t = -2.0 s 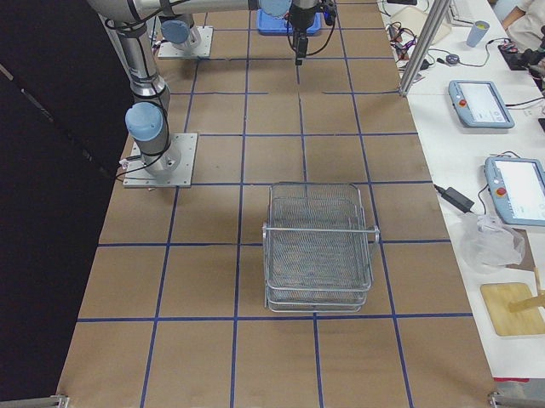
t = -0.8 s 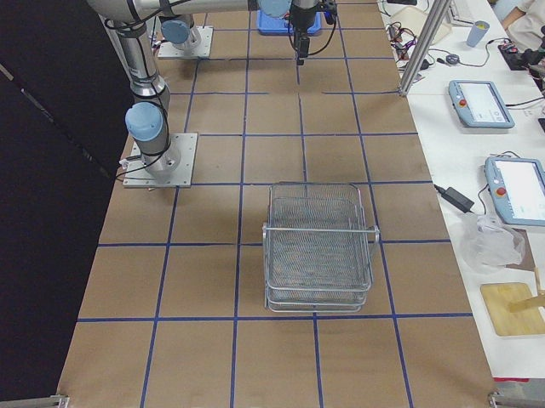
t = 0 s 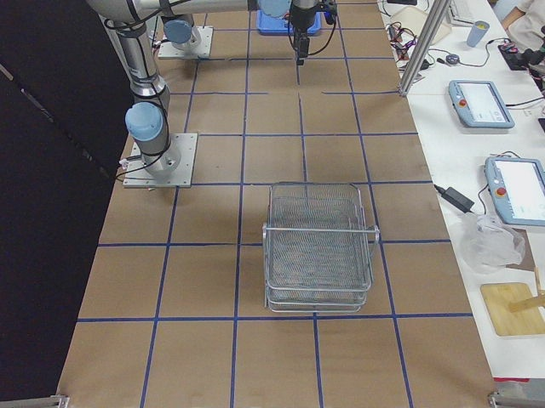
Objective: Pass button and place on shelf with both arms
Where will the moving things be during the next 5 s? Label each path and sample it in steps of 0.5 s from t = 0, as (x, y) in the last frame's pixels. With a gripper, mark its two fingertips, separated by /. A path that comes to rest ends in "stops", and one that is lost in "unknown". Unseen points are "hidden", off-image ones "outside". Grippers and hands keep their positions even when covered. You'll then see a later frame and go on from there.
robot's left gripper: outside outside outside outside outside/(283, 0) (298, 7)/(283, 9) (298, 10)/(282, 12) (299, 13)/(283, 15) (298, 16)/(284, 17) (294, 19)/(287, 19) (296, 14)/(289, 15)

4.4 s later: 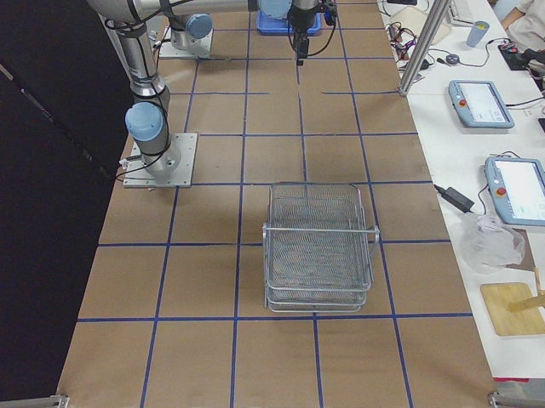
robot's left gripper: (294, 19)/(287, 19) (295, 16)/(288, 17) (300, 12)/(293, 13) (308, 22)/(301, 22) (307, 26)/(300, 26) (303, 26)/(296, 25) (297, 28)/(289, 26) (295, 24)/(288, 22) stops
robot's right gripper: (296, 48)/(299, 65) (296, 48)/(299, 65) (295, 45)/(298, 62) (291, 29)/(297, 49) (284, 23)/(300, 40) (280, 23)/(302, 33) (286, 24)/(309, 26) (287, 24)/(310, 26) (282, 21)/(304, 25) (281, 20)/(302, 24) (283, 21)/(297, 24)

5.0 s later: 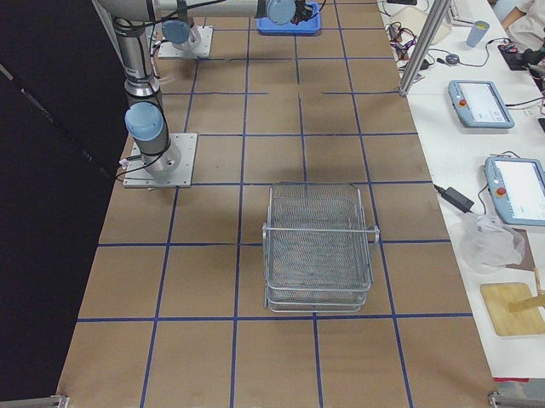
red push button with blue base: hidden hidden hidden hidden hidden (293, 31) (309, 79) (327, 137) (329, 167) (322, 183) (314, 199)
robot's left gripper: (295, 21)/(288, 20) (296, 20)/(287, 18) (299, 16)/(282, 11) (298, 15)/(282, 11) (297, 13)/(282, 9) (296, 10)/(281, 9) (291, 0)/(281, 6) outside outside outside outside
robot's right gripper: (284, 21)/(297, 24) (285, 20)/(295, 22) (284, 20)/(292, 22) (285, 20)/(291, 21) (290, 24)/(290, 24) (293, 35)/(293, 35) (306, 65)/(306, 65) (328, 136)/(328, 136) (333, 201)/(333, 201) (325, 208)/(328, 209) (309, 196)/(330, 203)

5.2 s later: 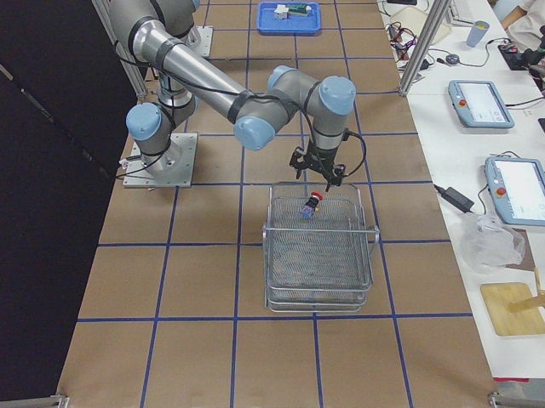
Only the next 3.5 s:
robot's right gripper: (300, 179)/(327, 190) (291, 114)/(314, 127) (291, 67)/(306, 80) (294, 42)/(301, 58) (286, 48)/(291, 64) (290, 52)/(293, 69) (293, 52)/(298, 67) (294, 54)/(298, 70)

